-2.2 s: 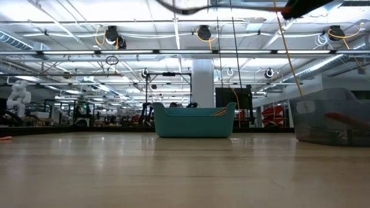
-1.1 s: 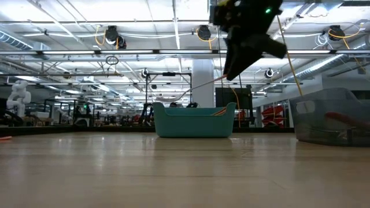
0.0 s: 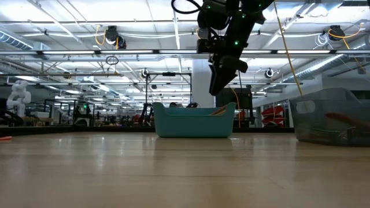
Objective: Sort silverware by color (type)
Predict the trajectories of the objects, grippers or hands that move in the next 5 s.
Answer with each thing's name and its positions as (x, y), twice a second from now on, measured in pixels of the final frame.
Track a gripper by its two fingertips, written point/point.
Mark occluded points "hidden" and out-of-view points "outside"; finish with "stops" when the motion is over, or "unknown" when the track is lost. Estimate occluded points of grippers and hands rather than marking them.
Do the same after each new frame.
metal fork with orange handle: (3, 139) (3, 139) (3, 139) (3, 139) (3, 139) (3, 139) (3, 139) (3, 139) (3, 139) (10, 138) (22, 114)
robot's left gripper: outside (105, 7)/(107, 2) (60, 43)/(60, 47) (49, 56)/(49, 62) (1, 94)/(15, 99) outside outside outside outside outside outside
robot's right gripper: (211, 96)/(210, 94) (218, 64)/(215, 65) (277, 44)/(266, 48) (313, 45)/(293, 47) (344, 53)/(316, 55) (340, 54)/(312, 54) (322, 59)/(300, 58) (312, 78)/(294, 75) (311, 72)/(292, 71) (310, 72)/(292, 71) (308, 66)/(290, 66)

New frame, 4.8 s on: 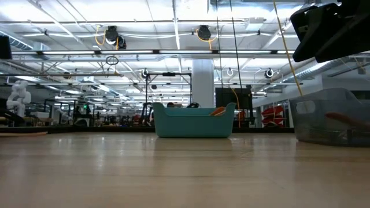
metal fork with orange handle: (12, 135) (35, 90) (80, 45) (133, 24) (152, 25) (160, 28) (161, 29) (164, 36) (177, 51) (191, 71) (197, 84)
robot's left gripper: outside (25, 95)/(26, 95) (91, 42)/(91, 42) (154, 17)/(154, 17) (169, 25)/(169, 25) (170, 26)/(170, 26) (170, 25)/(171, 25) (169, 28)/(170, 27) (168, 24)/(173, 22) (167, 30)/(170, 26) (168, 31)/(172, 28)
robot's right gripper: (310, 72)/(292, 70) (300, 39)/(282, 44) (252, 7)/(243, 18) (253, 11)/(242, 22) (233, 27)/(220, 36) (229, 23)/(217, 31) (219, 30)/(217, 31) (216, 39)/(216, 39) (211, 43)/(211, 43) (220, 61)/(220, 61) (225, 74)/(225, 74)

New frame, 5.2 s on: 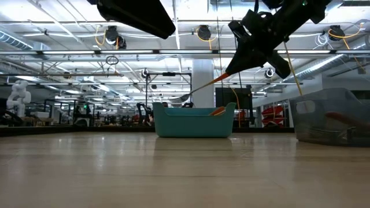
metal fork with orange handle: (199, 88) (202, 95) (203, 104) (201, 108) (200, 112) (201, 118) (202, 121) stops
robot's left gripper: (171, 36)/(176, 32) (180, 43)/(185, 39) (182, 41)/(188, 37) (182, 41)/(188, 37) (184, 41)/(189, 37) (187, 41)/(193, 36) outside (258, 1)/outside (252, 22)/(260, 16) (231, 63)/(231, 63) (165, 58)/(165, 58)
robot's right gripper: (225, 75)/(225, 75) (225, 80)/(225, 80) (225, 92)/(225, 92) (224, 93)/(224, 93) (220, 95)/(219, 94) (220, 98)/(216, 93) (248, 47)/(241, 50) (283, 21)/(282, 21) (289, 29)/(289, 29) (303, 42)/(303, 42) (295, 52)/(295, 52)

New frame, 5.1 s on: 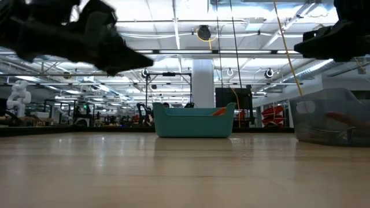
robot's left gripper: (155, 61)/(155, 61) (115, 71)/(115, 71) (112, 63)/(112, 63) (107, 43)/(107, 43) (99, 40)/(99, 40) (93, 47)/(93, 47) (89, 53)/(89, 53) (83, 47)/(82, 47) stops
robot's right gripper: (293, 54)/(293, 54) (291, 61)/(291, 61) (298, 68)/(298, 68) (308, 55)/(308, 55) (313, 51)/(313, 51) (312, 50)/(312, 50) (312, 50)/(312, 50) (312, 53)/(312, 53) (308, 56)/(308, 56) (303, 58)/(303, 58) (307, 59)/(307, 59)

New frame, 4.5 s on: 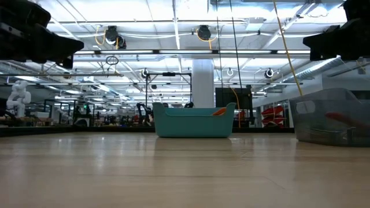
robot's right gripper: (303, 58)/(303, 58) (307, 59)/(307, 59) (300, 57)/(300, 57) (297, 63)/(297, 63) (296, 63)/(296, 63) (295, 56)/(295, 56) stops

